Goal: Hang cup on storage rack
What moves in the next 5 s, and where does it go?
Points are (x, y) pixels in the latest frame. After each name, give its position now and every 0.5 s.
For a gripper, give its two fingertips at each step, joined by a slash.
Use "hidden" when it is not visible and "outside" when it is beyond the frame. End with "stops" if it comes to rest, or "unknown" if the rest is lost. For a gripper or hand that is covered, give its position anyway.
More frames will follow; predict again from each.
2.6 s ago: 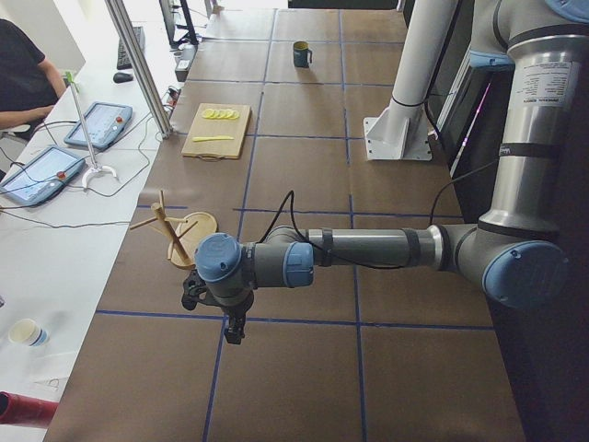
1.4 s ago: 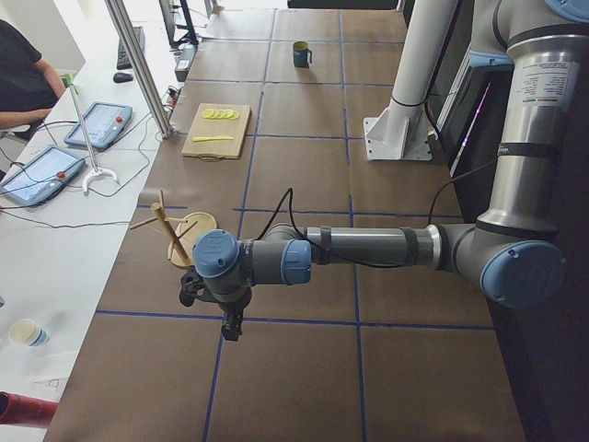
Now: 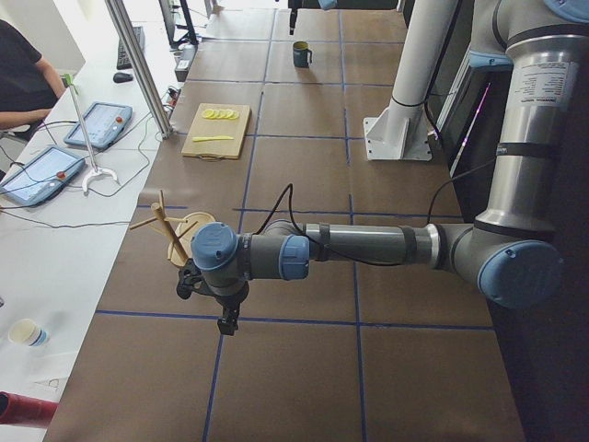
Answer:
dark teal cup with yellow interior: (302, 54) (302, 54) (302, 54) (299, 50) (294, 45) (292, 62) (290, 89) (289, 112) (288, 119) (287, 126) (286, 131)
robot's right gripper: (291, 32)/(293, 25) (297, 40)/(298, 32) (299, 44)/(300, 37) (300, 43)/(300, 42) (296, 35)/(296, 35) (285, 36)/(285, 35) (291, 76)/(291, 76) (294, 103)/(295, 102) (293, 114)/(293, 113) (291, 117)/(292, 116) (289, 119)/(294, 115)

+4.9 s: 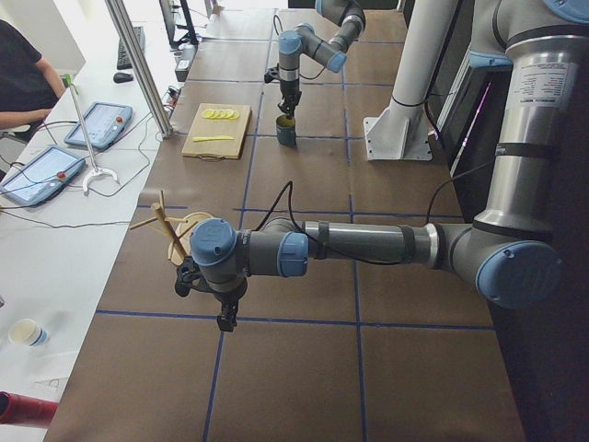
robot's left gripper: (234, 324)/(242, 290) (233, 322)/(241, 289) (220, 302)/(231, 270) (228, 272)/(238, 243) (269, 218)/(276, 194) (267, 167)/(281, 150) (278, 144)/(294, 130) (290, 140)/(306, 128) (287, 143)/(303, 133) (287, 144)/(298, 136) (291, 136)/(294, 133)
robot's right gripper: (290, 118)/(293, 116) (286, 118)/(296, 110) (280, 106)/(292, 97) (274, 76)/(284, 69) (269, 63)/(278, 55) (266, 49)/(271, 41) (266, 31)/(267, 22) (270, 12)/(268, 3) (274, 6)/outside stops

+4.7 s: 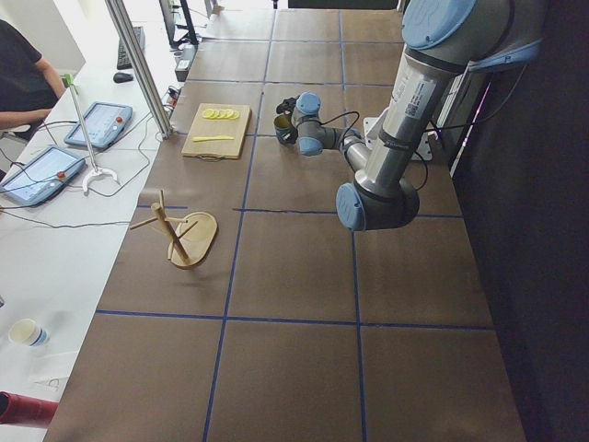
dark teal cup with yellow interior: (284, 129) (274, 119) (249, 114) (232, 123) (215, 131) (194, 136) (189, 137) (185, 139) (182, 140) (172, 150) (162, 159)
robot's left gripper: (290, 141)/(295, 138) (285, 131)/(288, 128) (259, 125)/(261, 120) (248, 129)/(248, 124) (236, 135)/(235, 130) (212, 130)/(209, 125) (194, 118)/(191, 114) (200, 117)/(196, 115) (196, 128)/(192, 126) (184, 144)/(181, 142) (175, 146)/(172, 145)
robot's right gripper: (274, 5)/outside (275, 5)/outside (276, 4)/outside (281, 1)/outside outside outside stops

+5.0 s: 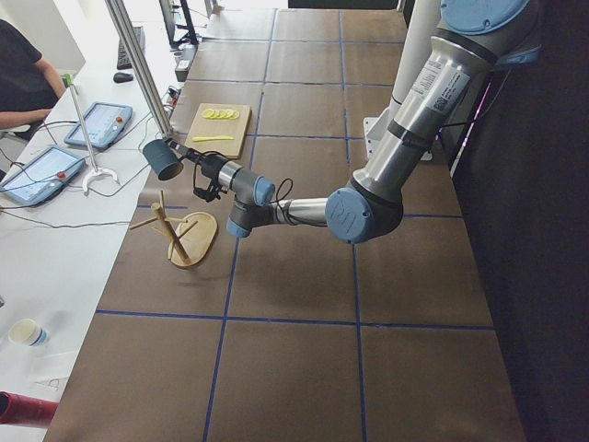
dark teal cup with yellow interior: (162, 159) (157, 164) (152, 168) (155, 172) (163, 175) (167, 178) (165, 181) (164, 184) (163, 186) stops
robot's left gripper: (175, 146)/(172, 145) (168, 151)/(165, 149) (164, 154)/(160, 152) (164, 157)/(160, 155) (172, 164)/(168, 163) (183, 162)/(179, 161) (178, 164)/(174, 163) (176, 170)/(172, 168) (176, 174)/(172, 173) stops

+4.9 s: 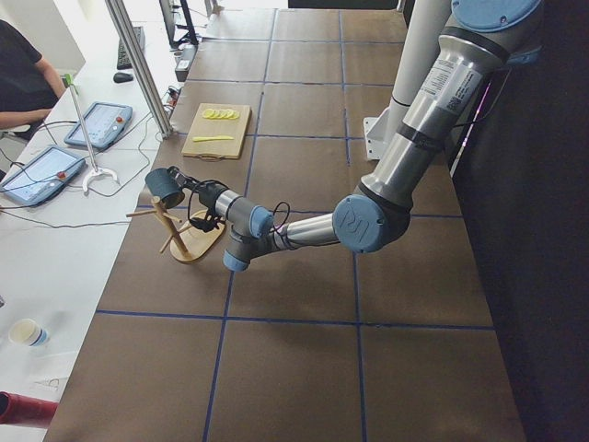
robot's left gripper: (178, 175)/(173, 173) (176, 177)/(170, 175) (176, 179)/(168, 176) (180, 187)/(162, 179) (178, 188)/(158, 179) (180, 191)/(159, 182) (173, 200)/(150, 187) (159, 207)/(142, 179) (146, 242)/(144, 206) (127, 272)/(136, 235) (130, 300)/(144, 265)

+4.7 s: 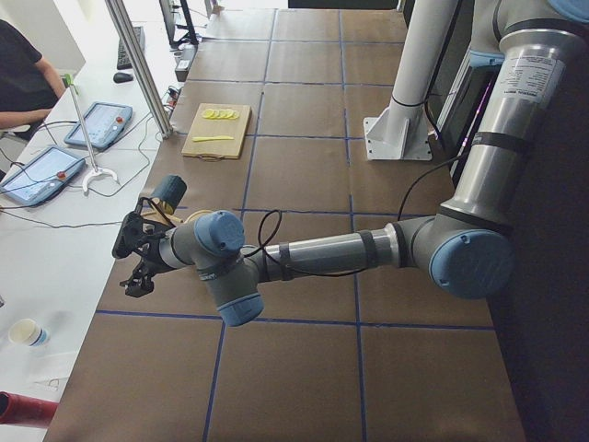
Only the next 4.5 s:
robot's left gripper: (125, 284)/(137, 248) (136, 308)/(152, 274) (191, 323)/(203, 290) (249, 340)/(256, 306) stops

